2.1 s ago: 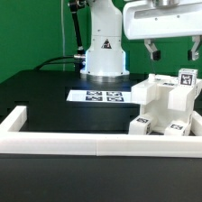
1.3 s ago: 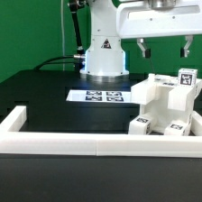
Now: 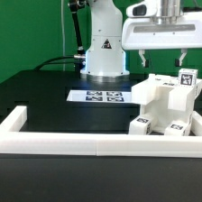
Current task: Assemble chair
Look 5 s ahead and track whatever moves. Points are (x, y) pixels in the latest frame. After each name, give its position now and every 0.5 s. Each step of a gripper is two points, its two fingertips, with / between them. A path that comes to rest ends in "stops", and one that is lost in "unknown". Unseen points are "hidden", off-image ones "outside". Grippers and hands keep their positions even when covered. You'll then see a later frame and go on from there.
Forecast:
white cube nut with marker tags: hidden hidden hidden hidden hidden hidden hidden hidden hidden (142, 85) (142, 71)
gripper: (149, 66)/(175, 66) (148, 73)/(173, 71) (142, 81)/(167, 80) (140, 89)/(164, 88) (137, 91)/(161, 91) (138, 94)/(162, 94) (136, 99)/(159, 99) (143, 99)/(153, 99) (141, 98)/(151, 98) (135, 84)/(145, 84) (134, 71)/(146, 70)

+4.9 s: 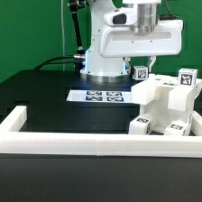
white cube nut with marker tags: (140, 73) (147, 65) (146, 66) (149, 66) (152, 67) (152, 67) (153, 67) (152, 66) (152, 69) stops
gripper: (134, 73)/(145, 72) (139, 66)/(151, 65) (136, 68)/(149, 67) (140, 67)/(153, 66) (143, 67)/(157, 67) (143, 68)/(156, 68) (143, 68)/(157, 68) (143, 66)/(157, 65) (143, 71)/(156, 70) stops

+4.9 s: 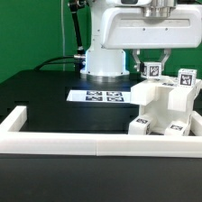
white cube nut with marker tags: (151, 71) (151, 71) (150, 71) (148, 70) (148, 70) (147, 71) (147, 71) (147, 71) (148, 71) stops
white chair assembly: (167, 106) (166, 106) (165, 106) (164, 106) stops
gripper: (142, 71)/(156, 71) (142, 71)/(156, 71) (142, 71)/(157, 71) (144, 70)/(158, 72) (146, 70)/(158, 72) (140, 68)/(167, 72) (136, 69)/(169, 71) (132, 71)/(163, 70) (134, 70)/(161, 69) (141, 70)/(154, 69) (140, 70)/(154, 70)

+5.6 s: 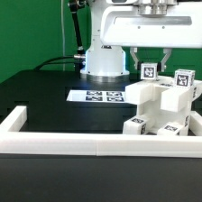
gripper: (143, 70)/(157, 71) (144, 70)/(157, 72) (147, 70)/(157, 72) (143, 69)/(164, 72) (137, 70)/(170, 71) (137, 70)/(170, 70) (139, 71)/(165, 70) (145, 70)/(159, 70) (145, 71)/(160, 71) (147, 71)/(159, 71) (148, 71)/(157, 71)

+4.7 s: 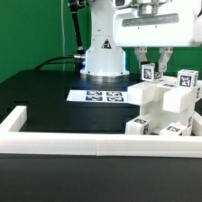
white cube nut with marker tags: (152, 73) (153, 73) (154, 73) (154, 73) (154, 73) (154, 73) (154, 73) (154, 74) (154, 74) (156, 74) (158, 74)
gripper: (147, 71)/(158, 71) (149, 71)/(157, 72) (145, 70)/(162, 72) (140, 71)/(169, 72) (138, 72)/(172, 71) (140, 72)/(169, 71) (147, 72)/(162, 72) (147, 72)/(161, 72) (150, 72)/(160, 73) (154, 72)/(159, 73) (157, 72)/(159, 73)

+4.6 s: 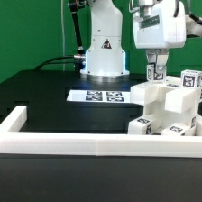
white cube nut with marker tags: (157, 74) (158, 74) (158, 74) (158, 74) (158, 74) (158, 74) (157, 74) (156, 74) (157, 74) (159, 74) (161, 75)
gripper: (154, 72)/(159, 73) (157, 72)/(159, 73) (149, 72)/(168, 73) (144, 72)/(173, 72) (141, 72)/(174, 72) (139, 73)/(172, 72) (148, 73)/(163, 73) (150, 73)/(162, 73) (153, 73)/(160, 73) (159, 73)/(161, 74) (160, 73)/(160, 75)

